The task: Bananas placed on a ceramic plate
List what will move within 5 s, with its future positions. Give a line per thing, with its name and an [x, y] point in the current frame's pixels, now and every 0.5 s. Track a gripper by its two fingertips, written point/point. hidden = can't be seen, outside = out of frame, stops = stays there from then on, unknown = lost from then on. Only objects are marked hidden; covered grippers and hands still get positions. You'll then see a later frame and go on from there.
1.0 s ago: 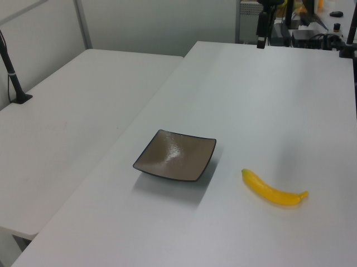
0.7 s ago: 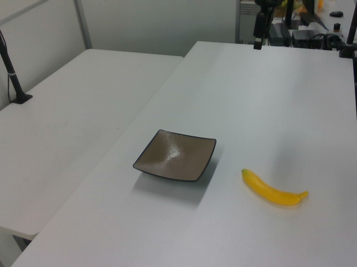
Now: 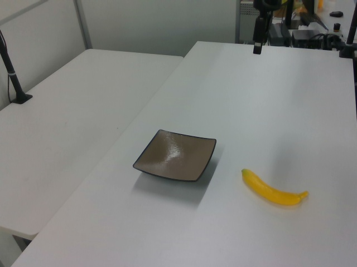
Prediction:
yellow banana: [272, 191] [272, 191] [272, 191] [272, 191] [272, 191] [272, 191] [272, 191] [272, 191] [272, 191] [269, 188] [265, 175]
gripper: [263, 43]/[257, 54] [263, 54]/[258, 66] [280, 90]/[275, 108] [274, 128]/[266, 147] [273, 156]/[264, 176] [270, 171]/[259, 188] [271, 175]/[259, 192] [270, 180]/[260, 195] [270, 184]/[261, 196] [267, 188]/[263, 194] [264, 179]/[260, 184]

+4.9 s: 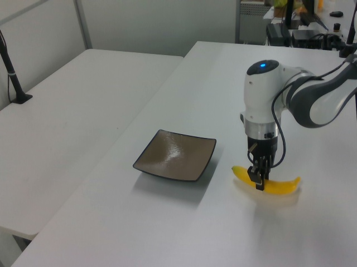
yellow banana: [266, 183] [264, 142] [258, 125] [231, 116] [199, 123] [179, 135] [170, 141] [165, 145] [164, 155] [172, 156] [172, 156]
gripper: [265, 184]/[260, 189] [264, 144]/[260, 150] [260, 125]/[256, 131] [231, 111]/[226, 116] [196, 121]/[191, 125] [178, 136]/[171, 138] [168, 138]/[161, 139] [163, 142]/[156, 142] [164, 145]/[152, 145] [169, 134]/[148, 134] [214, 84]/[191, 89]

